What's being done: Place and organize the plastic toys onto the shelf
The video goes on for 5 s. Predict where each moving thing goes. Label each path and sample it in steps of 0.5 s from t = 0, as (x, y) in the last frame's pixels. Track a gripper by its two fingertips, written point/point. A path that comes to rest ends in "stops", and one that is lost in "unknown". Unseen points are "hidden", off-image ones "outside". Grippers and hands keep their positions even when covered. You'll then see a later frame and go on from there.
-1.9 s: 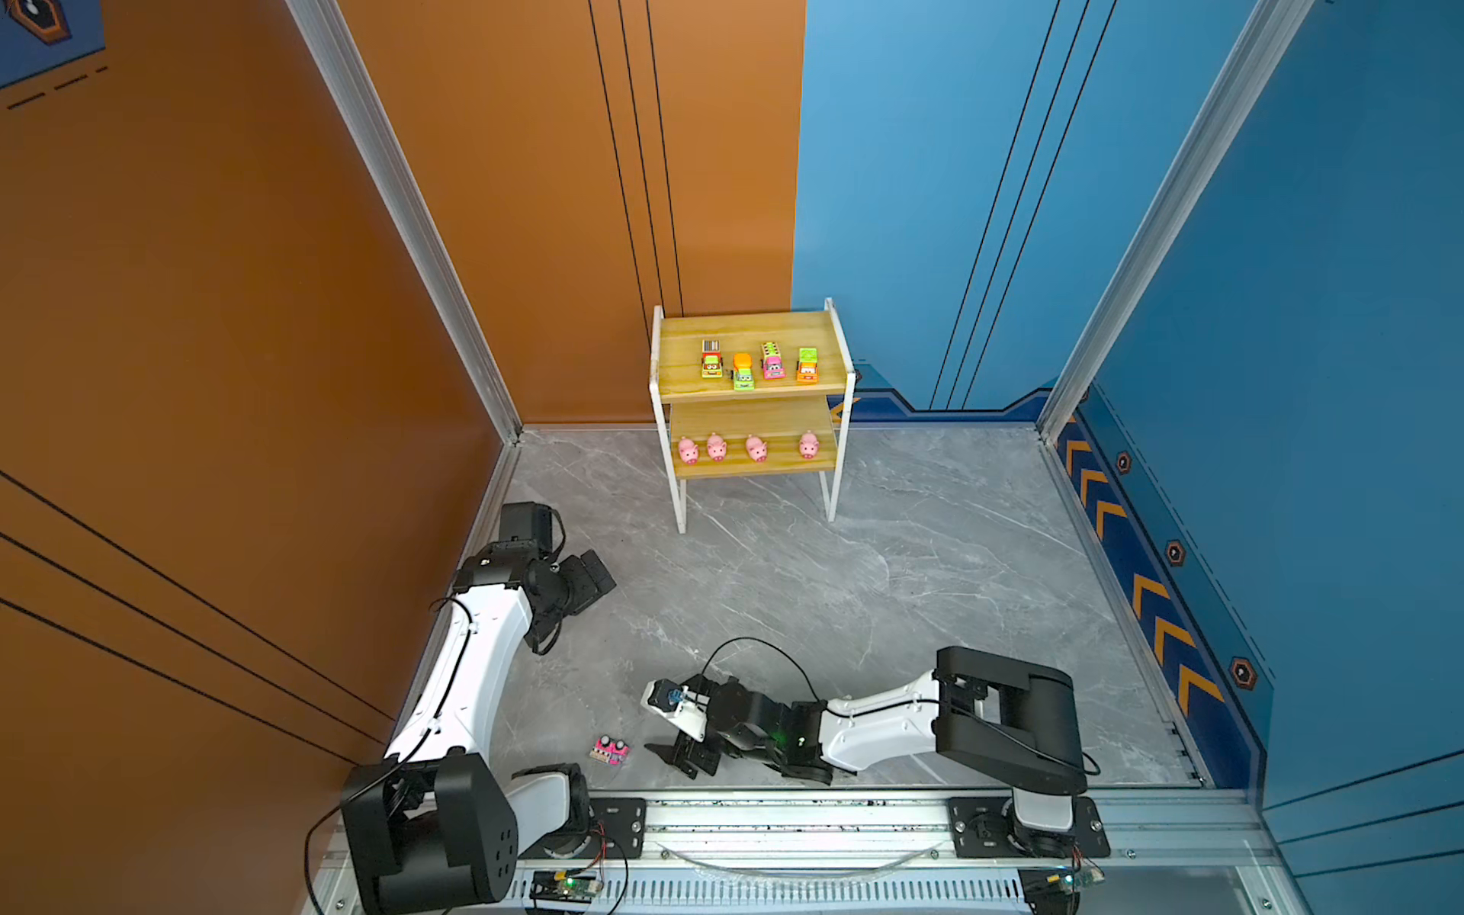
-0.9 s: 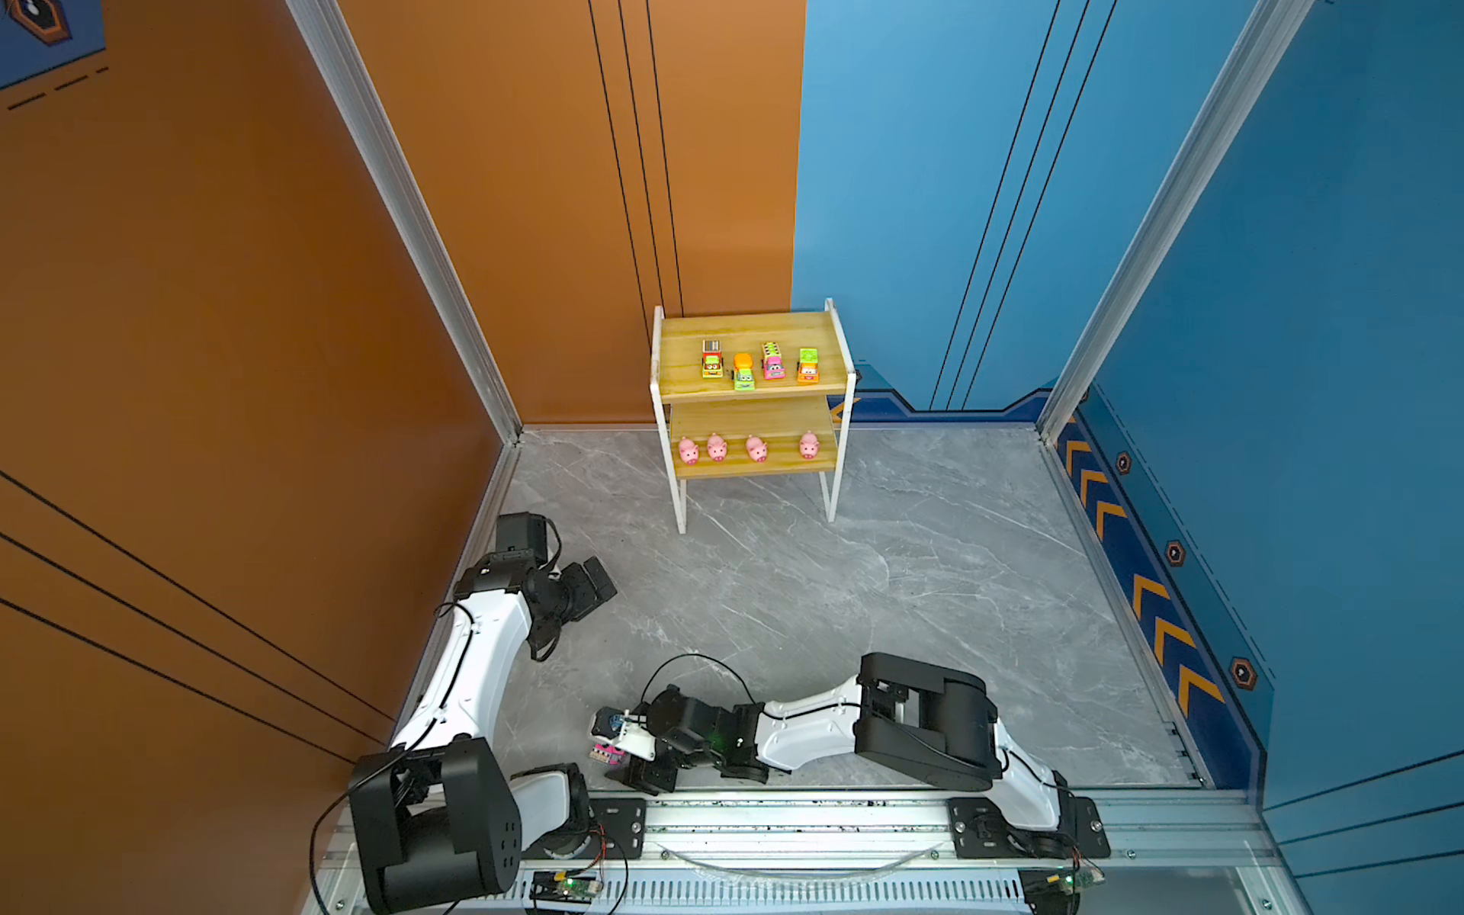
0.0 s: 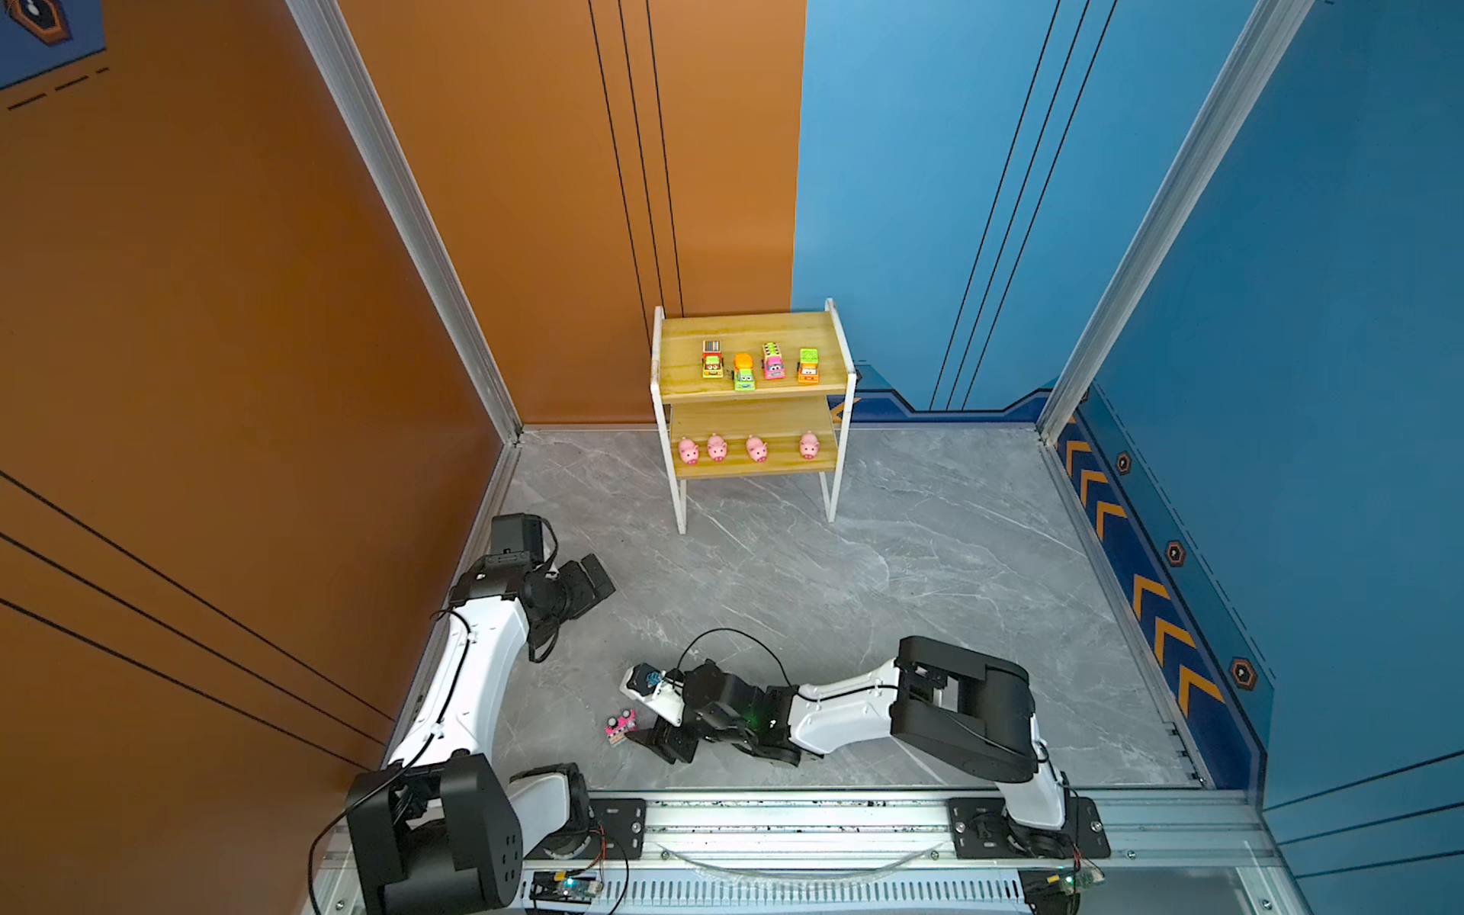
pink toy truck: (620, 727) (619, 730) (615, 722) (627, 715) (715, 646) (802, 605) (835, 598) (856, 597) (856, 597) hidden hidden
robot's left gripper: (560, 621)/(609, 584) (561, 621)/(611, 584) (563, 619)/(612, 583) (564, 619)/(613, 583) (579, 612)/(630, 581) (592, 606)/(644, 580) stops
robot's right gripper: (628, 734)/(644, 693) (626, 747)/(639, 695) (614, 731)/(624, 691) (616, 724)/(623, 702) (702, 651)/(714, 637) (788, 604)/(802, 606) (852, 583)/(861, 596) (868, 590)/(873, 607) (878, 574)/(896, 591) (845, 589)/(882, 601) (842, 589)/(869, 598)

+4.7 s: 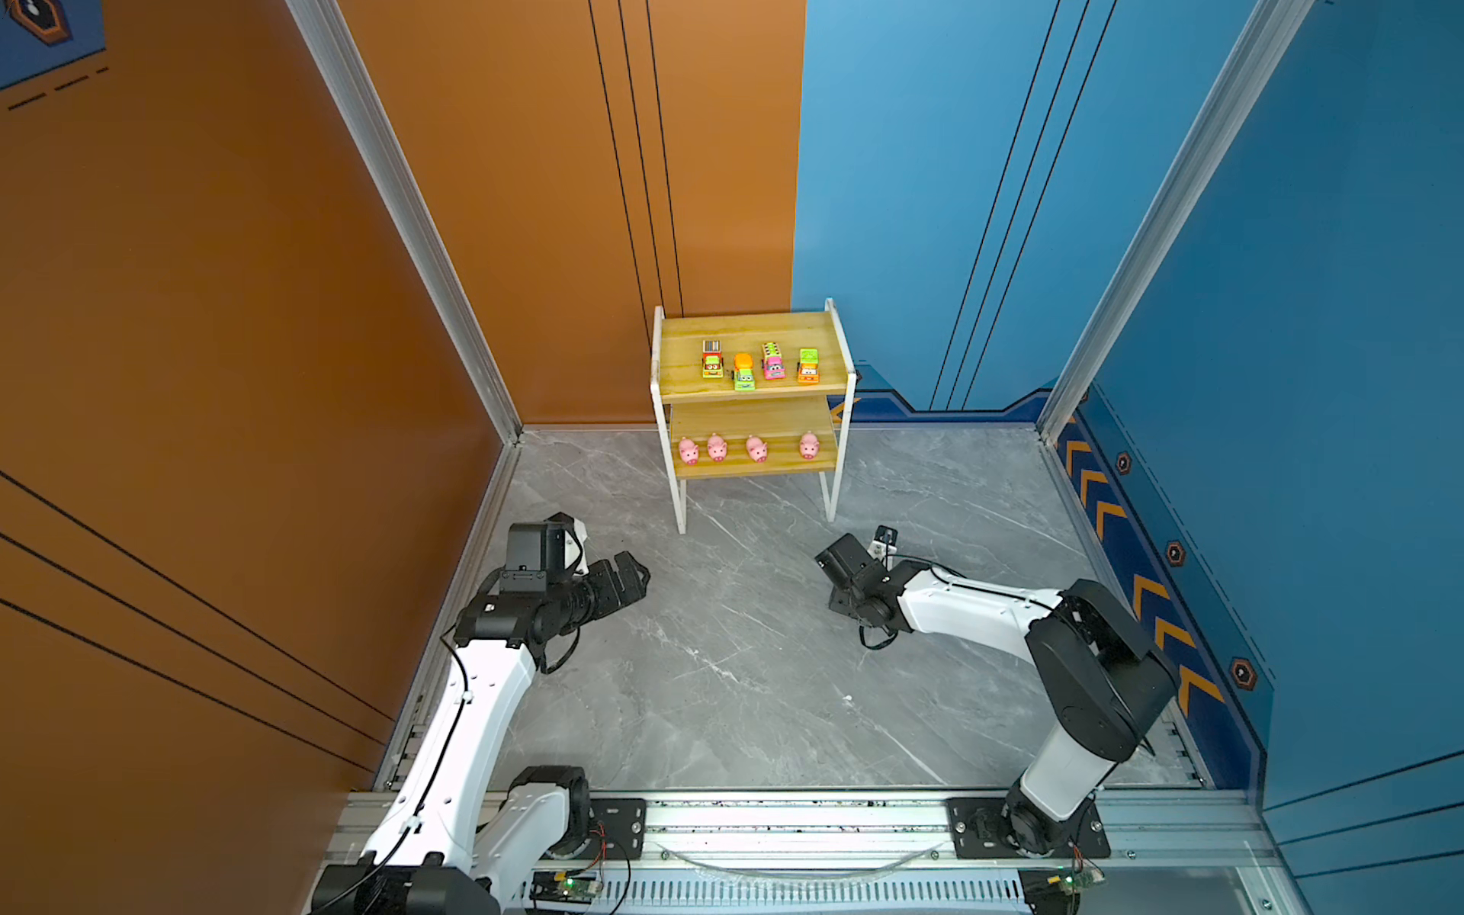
robot's left gripper: (598, 599)/(648, 574) (591, 598)/(641, 572) (591, 598)/(641, 572) (591, 597)/(642, 571) (592, 597)/(642, 572) (593, 598)/(642, 572) (595, 599)/(645, 573) (598, 599)/(648, 574) (655, 584)/(709, 592) (676, 585)/(726, 616) (677, 582)/(726, 614)
robot's right gripper: (844, 591)/(877, 602) (850, 589)/(867, 595) (856, 584)/(869, 593) (872, 570)/(876, 583) (886, 574)/(886, 591) (901, 568)/(903, 597) (907, 580)/(921, 611) (913, 610)/(941, 637) (883, 602)/(921, 601) (894, 605)/(924, 599) (885, 588)/(911, 581)

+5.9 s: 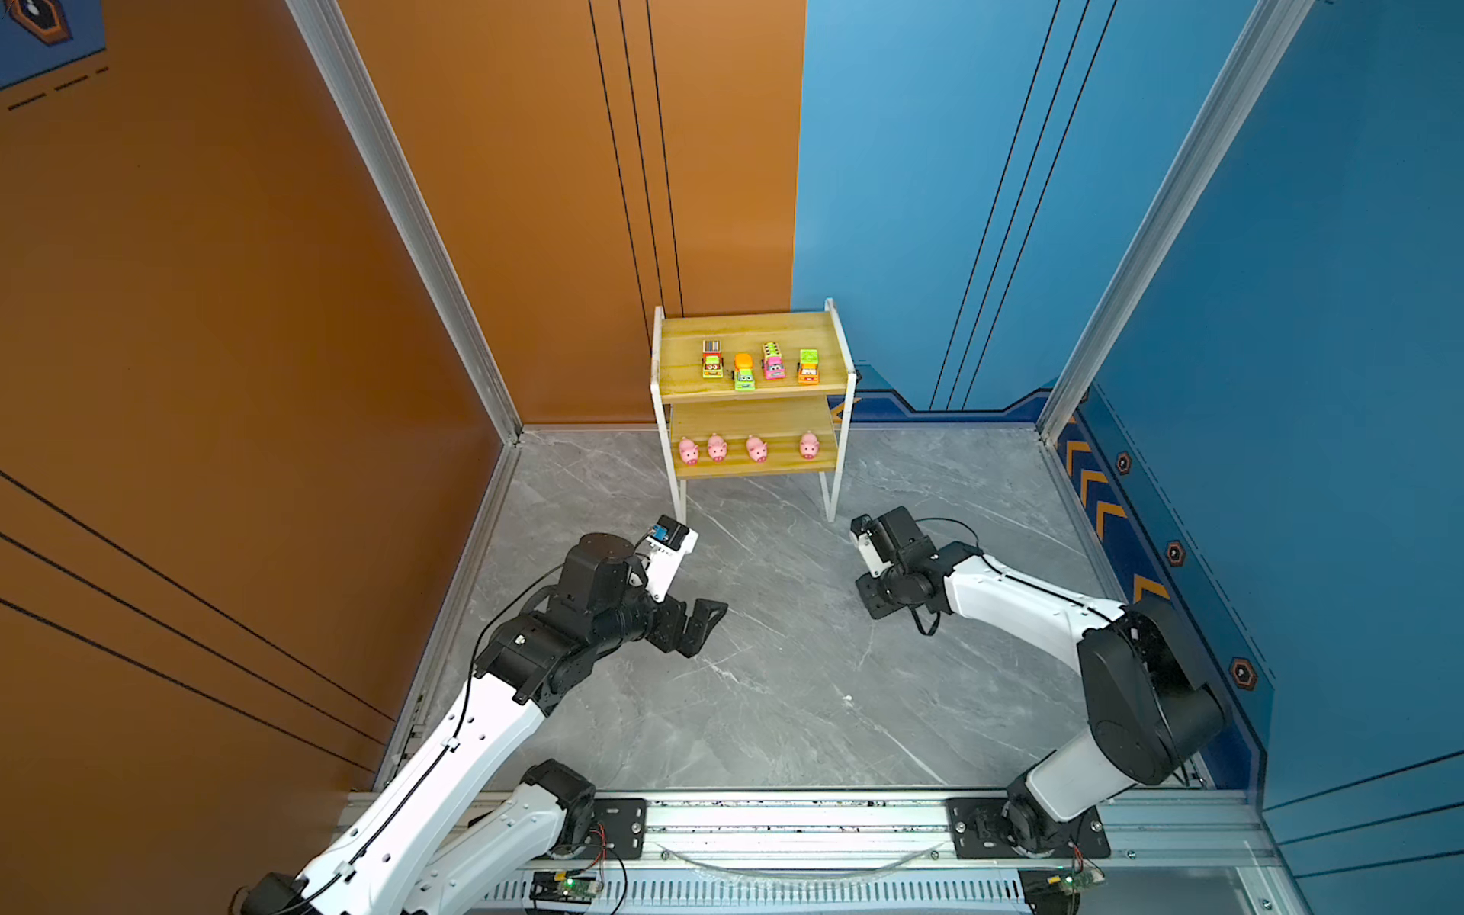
pink toy truck: hidden hidden hidden hidden (734, 624) hidden hidden hidden (678, 355) stops
robot's left gripper: (675, 577)/(724, 608) (608, 557)/(667, 567) (594, 554)/(654, 558) (593, 553)/(653, 557) (593, 553)/(653, 555) (590, 552)/(649, 551) (600, 552)/(658, 553) stops
robot's right gripper: (868, 594)/(880, 589) (753, 630)/(763, 620) (736, 636)/(750, 621) (728, 630)/(740, 619) (724, 611)/(735, 601) (691, 421)/(709, 415) (667, 396)/(684, 391) (671, 362)/(688, 359) (673, 348)/(690, 346) stops

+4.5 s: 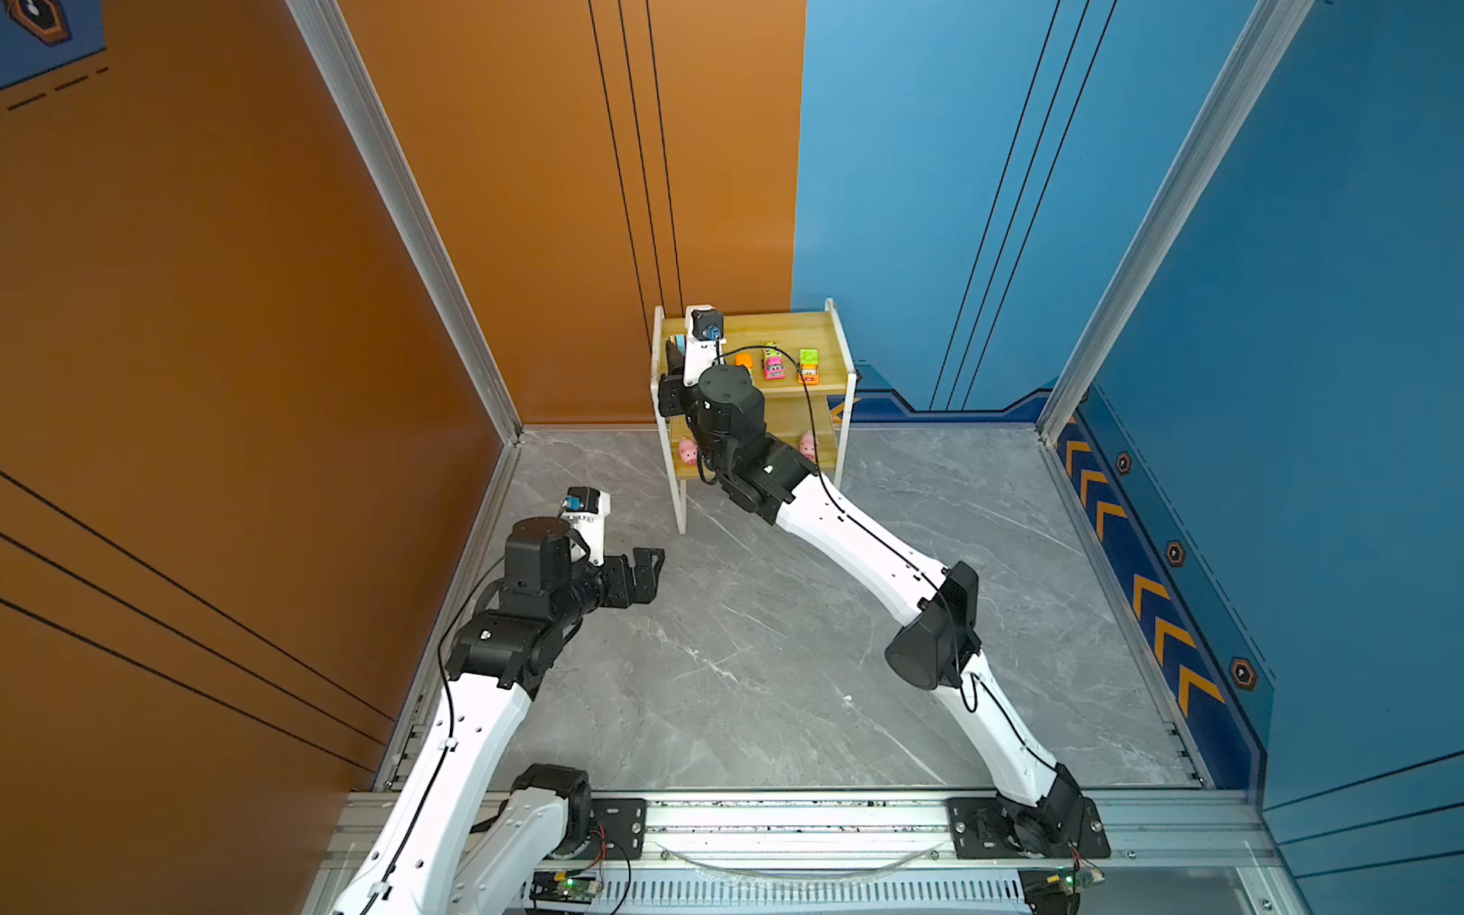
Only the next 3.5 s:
robot's left gripper: (606, 553)/(663, 555) (606, 553)/(664, 555) (607, 553)/(664, 555) (608, 553)/(665, 555) (609, 553)/(665, 555) (606, 552)/(663, 553) (570, 564)/(628, 554) (582, 565)/(635, 564)
robot's right gripper: (670, 342)/(687, 341) (669, 350)/(686, 348) (669, 357)/(687, 355) (663, 354)/(690, 351) (654, 351)/(695, 346) (683, 311)/(741, 300) (948, 526)/(1014, 525) (950, 566)/(1006, 569)

